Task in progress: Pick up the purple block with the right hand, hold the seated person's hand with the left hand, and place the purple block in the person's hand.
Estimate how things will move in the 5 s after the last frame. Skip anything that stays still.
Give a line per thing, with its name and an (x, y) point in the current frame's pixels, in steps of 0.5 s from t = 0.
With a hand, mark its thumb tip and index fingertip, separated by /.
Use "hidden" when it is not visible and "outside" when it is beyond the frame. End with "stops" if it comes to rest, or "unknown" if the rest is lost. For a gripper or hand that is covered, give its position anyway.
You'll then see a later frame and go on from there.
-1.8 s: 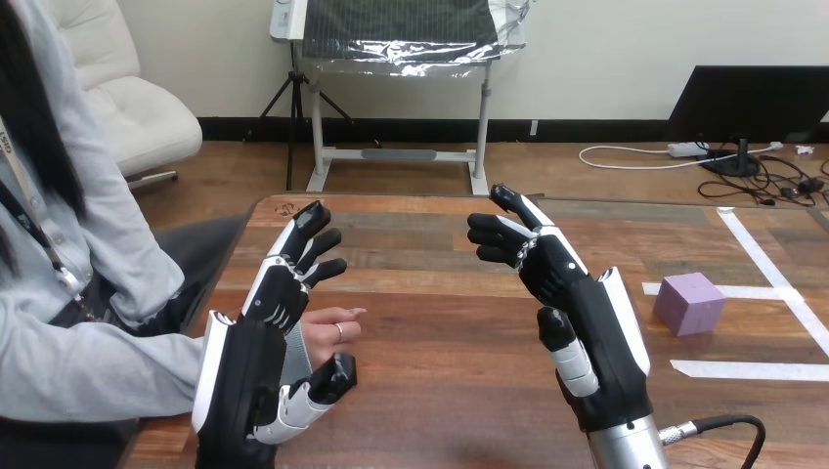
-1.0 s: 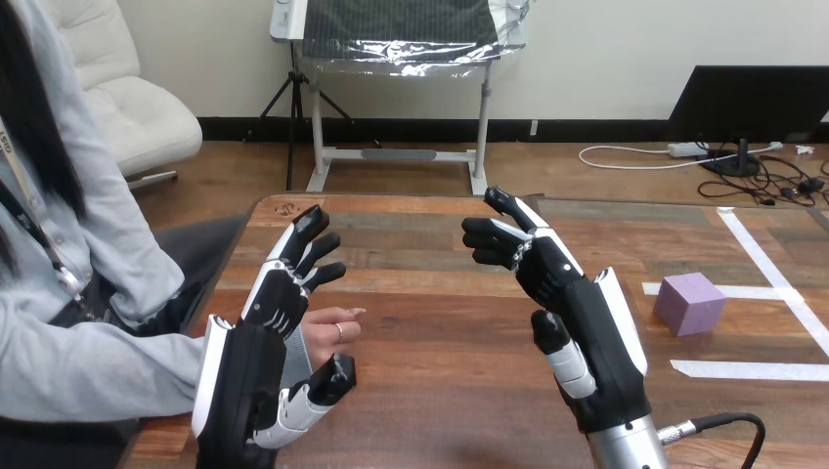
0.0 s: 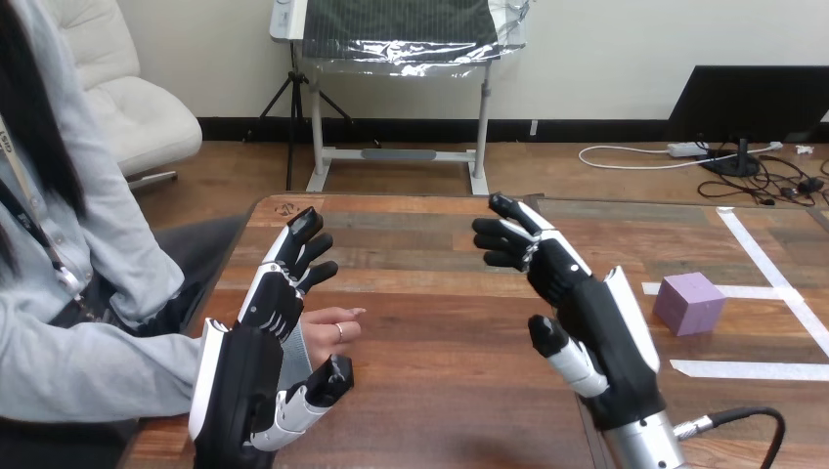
left robot hand: (342, 361)/(312, 211) (339, 364)/(308, 212) (335, 367)/(304, 214) (334, 371)/(306, 220) (324, 370)/(298, 220) (318, 370)/(295, 223) (315, 371)/(298, 227) (312, 372)/(297, 229) (310, 373)/(294, 227) stops
right robot hand: (535, 320)/(491, 200) (541, 286)/(521, 169) (548, 253)/(551, 139) (547, 224)/(571, 98) (562, 206)/(603, 79) (587, 187)/(637, 71) (604, 177)/(660, 82) (611, 187)/(670, 107) (616, 205)/(677, 136) (621, 223)/(684, 166) (623, 236)/(686, 185)

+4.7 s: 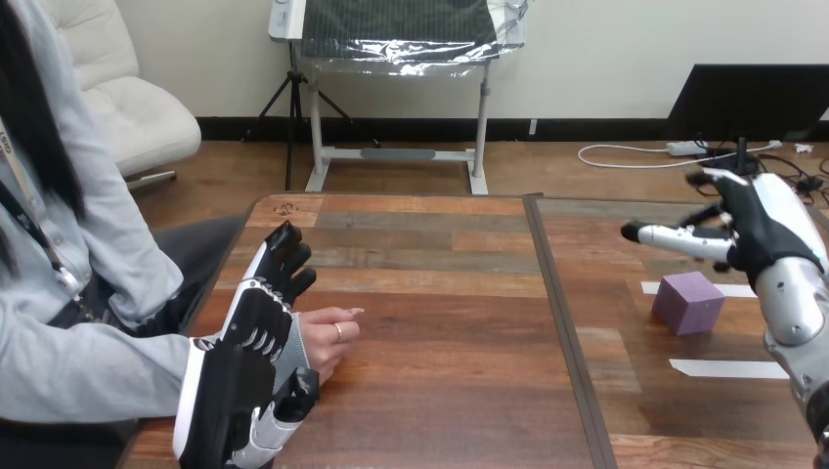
left robot hand: (307, 373)/(289, 225) (305, 377)/(287, 229) (304, 382)/(286, 232) (301, 384)/(283, 233) (296, 386)/(281, 233) (296, 384)/(280, 234) (292, 381)/(276, 234) (288, 380)/(268, 233) (292, 382)/(273, 234) stops
right robot hand: (623, 231)/(686, 178) (623, 240)/(686, 190) (623, 250)/(686, 203) (622, 253)/(687, 209) (621, 254)/(685, 209) (619, 253)/(682, 208) (617, 248)/(682, 206) (615, 249)/(680, 207) (616, 253)/(680, 208) (618, 258)/(683, 210) (624, 258)/(691, 212)

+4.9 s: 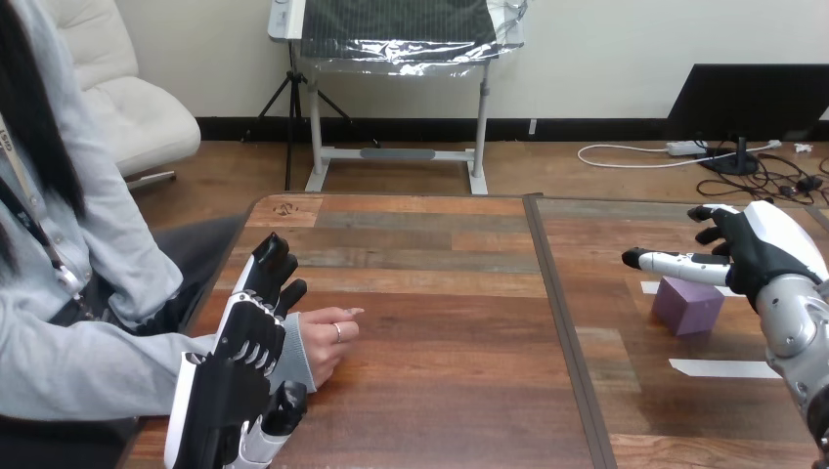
left robot hand: (294, 386)/(275, 237) (293, 390)/(274, 240) (291, 393)/(273, 243) (290, 396)/(271, 245) (289, 398)/(270, 246) (288, 399)/(269, 247) (287, 401)/(267, 247) (286, 401)/(265, 247) stops
right robot hand: (623, 258)/(689, 212) (630, 259)/(696, 212) (636, 260)/(703, 211) (641, 262)/(708, 214) (642, 266)/(710, 220) (644, 270)/(711, 226) (645, 272)/(713, 229) (646, 273)/(716, 229) stops

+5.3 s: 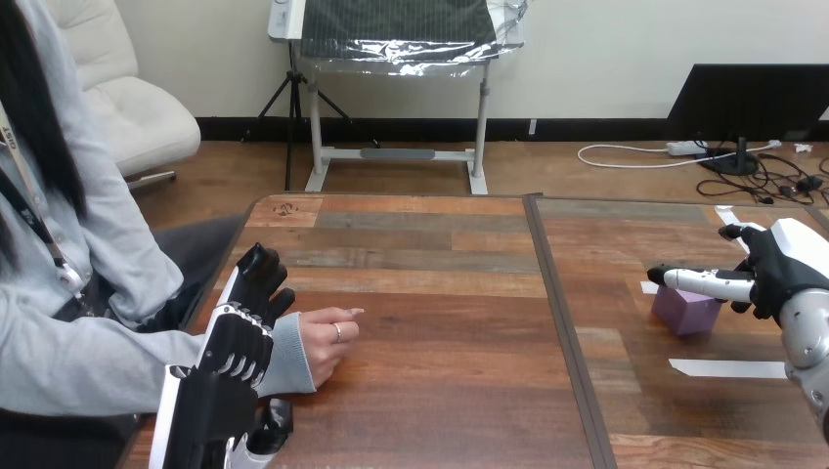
robot's right hand: (697, 282) (697, 283) (696, 277) (700, 267) stops

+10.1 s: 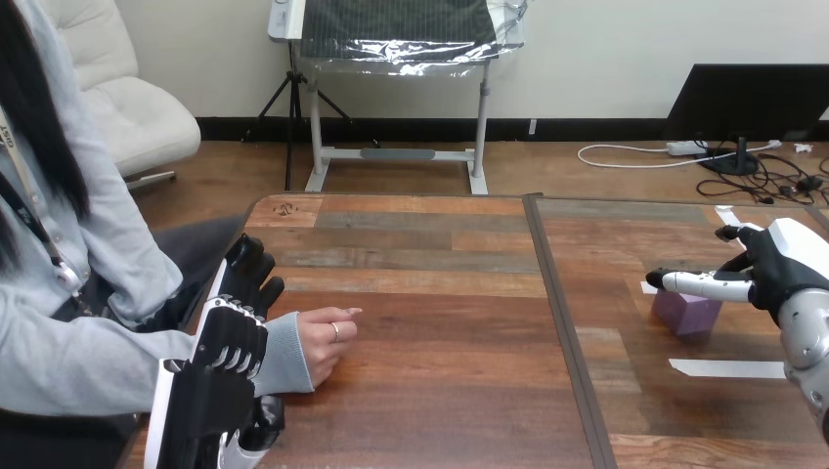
right robot hand: (648, 277)/(716, 232) (646, 276)/(716, 232) (646, 276)/(716, 232) (647, 276)/(716, 232) (647, 276)/(716, 232) (649, 274)/(717, 229) (650, 271)/(719, 224) (666, 254)/(742, 207) (676, 245)/(759, 203) (678, 249)/(763, 212) (678, 253)/(763, 218)

